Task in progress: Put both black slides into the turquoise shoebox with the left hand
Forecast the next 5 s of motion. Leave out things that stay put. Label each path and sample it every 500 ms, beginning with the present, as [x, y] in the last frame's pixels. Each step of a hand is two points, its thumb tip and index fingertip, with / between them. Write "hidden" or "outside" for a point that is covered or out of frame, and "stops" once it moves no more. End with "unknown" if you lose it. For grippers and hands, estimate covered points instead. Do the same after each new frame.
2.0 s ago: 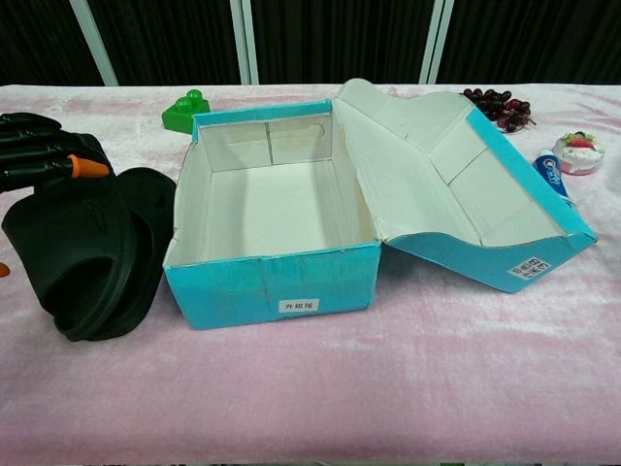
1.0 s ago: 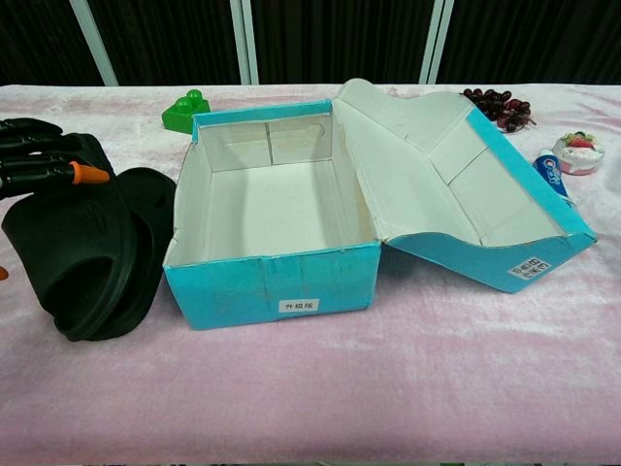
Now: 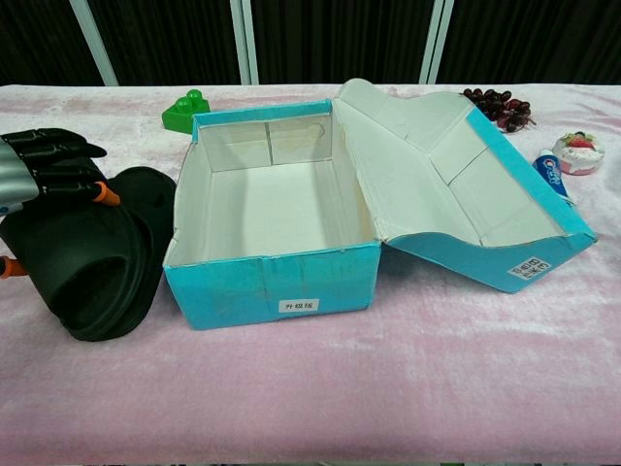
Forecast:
black slide sandal: [76, 234] [66, 217] [40, 151] [104, 70] [203, 71] [275, 97] [307, 126] [320, 147] [320, 164] [323, 172] [322, 172]
left five-fingered robot hand: [28, 269]/[117, 202] [17, 246]/[107, 183] [3, 177]/[75, 106] [62, 98]/[130, 17] [161, 99]/[239, 16] [231, 120]/[314, 30] [264, 144]/[343, 57] [278, 158]/[355, 84] [278, 174]/[354, 108] [281, 182]/[359, 122] [280, 181]/[360, 131]

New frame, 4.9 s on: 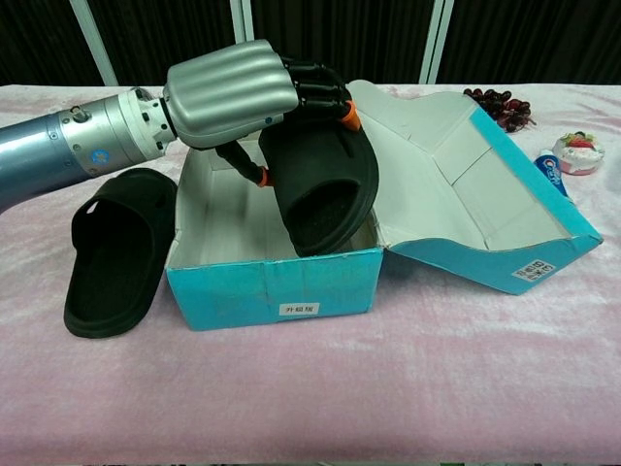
black slide sandal: [319, 171] [333, 178] [331, 190] [324, 196] [322, 204] [321, 210] [321, 214] [321, 211] stops
turquoise shoebox with hinged lid: [362, 209] [366, 214] [369, 217] [369, 216] [370, 216] [370, 217] [371, 217] [372, 214] stops
left five-fingered robot hand: [278, 180]/[357, 128] [291, 188]/[373, 145] [287, 208]/[371, 173] [280, 218]/[360, 184] [278, 226]/[357, 193] [278, 234]/[356, 201] [278, 240]/[355, 206] [279, 239]/[359, 198] [280, 235]/[366, 187] [277, 230]/[366, 176] [268, 223]/[358, 167]

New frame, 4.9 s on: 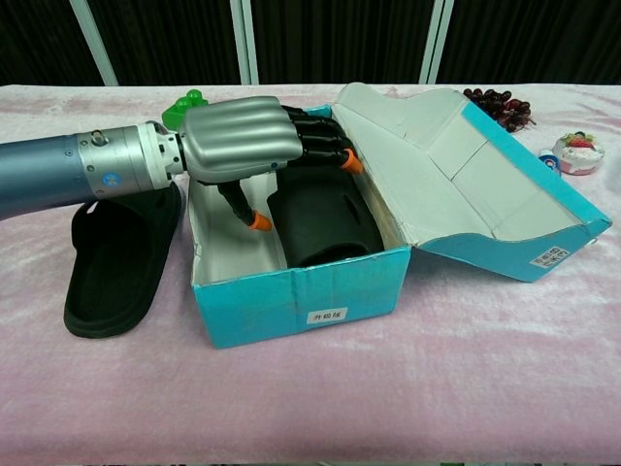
black slide sandal: [120, 252] [120, 252] [120, 252] [120, 252] [120, 252] [120, 252] [122, 253] [123, 253] [120, 238] [94, 209] [72, 162]
left five-fingered robot hand: [270, 226]/[360, 172] [262, 213]/[352, 147] [216, 161]/[304, 71] [100, 176]/[199, 96] [46, 218]/[149, 156] [64, 237]/[162, 182] [79, 245]/[178, 198] [82, 249]/[178, 211] [78, 236]/[166, 200] [51, 210]/[138, 167] [28, 172]/[114, 114]

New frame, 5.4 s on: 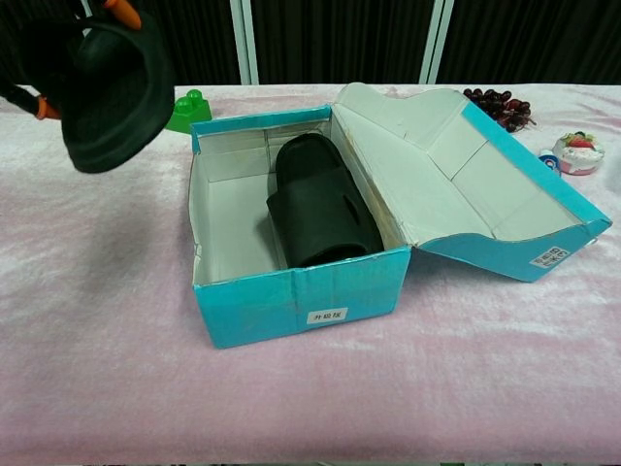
black slide sandal: [102, 85] [204, 39] [266, 103] [274, 140] [271, 185] [267, 203] [262, 213] [256, 216] [253, 215] [252, 210] [246, 198]
left five-fingered robot hand: [62, 113]/[138, 26] [177, 107]/[239, 10] [231, 150]/[284, 54] [238, 172]/[290, 92] [235, 202]/[295, 131] [229, 220]/[294, 156] [223, 231]/[291, 175] [218, 236]/[289, 185] [216, 240]/[287, 194] [215, 236]/[285, 189] [209, 225]/[291, 162]

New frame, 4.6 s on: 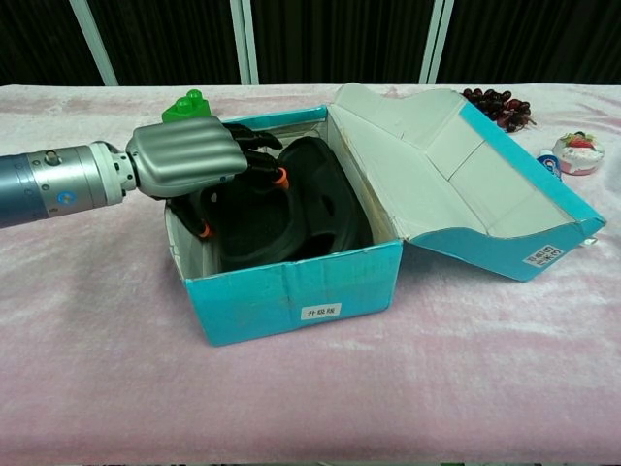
black slide sandal: [319, 206] [317, 206] [311, 207] [306, 206] [289, 206] [278, 207] [278, 207] [278, 207] [278, 207] [266, 208] [253, 207]
black slide sandal: [251, 209] [245, 195] [239, 191] [237, 185] [223, 181] [228, 179] [226, 196] [217, 205] [216, 207] [204, 213] [192, 219]
turquoise shoebox with hinged lid: [365, 209] [366, 209] [361, 209] [356, 208] [338, 208] [326, 208] [326, 208] [326, 208] [326, 208] [311, 208] [295, 207]
left five-fingered robot hand: [214, 234]/[285, 187] [208, 223]/[293, 156] [202, 219]/[295, 146] [197, 208]/[291, 132] [176, 199]/[272, 119] [174, 186]/[267, 97] [180, 158]/[271, 59] [207, 181]/[300, 91] [210, 224]/[299, 153] [196, 252]/[279, 196] [185, 267]/[261, 223]

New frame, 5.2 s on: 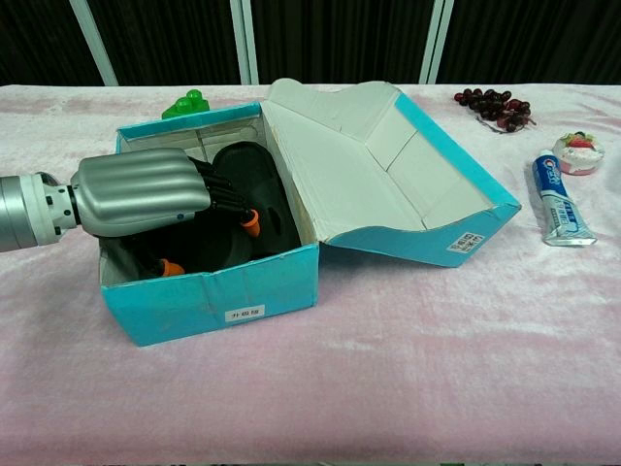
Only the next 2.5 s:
black slide sandal: [188, 220] [189, 215] [192, 203] stops
turquoise shoebox with hinged lid: [290, 206] [292, 202] [295, 191] stops
left five-fingered robot hand: [182, 273]/[255, 234] [190, 258]/[271, 200] [195, 216]/[287, 116] [127, 159]/[206, 39] [0, 165]/[30, 47] outside

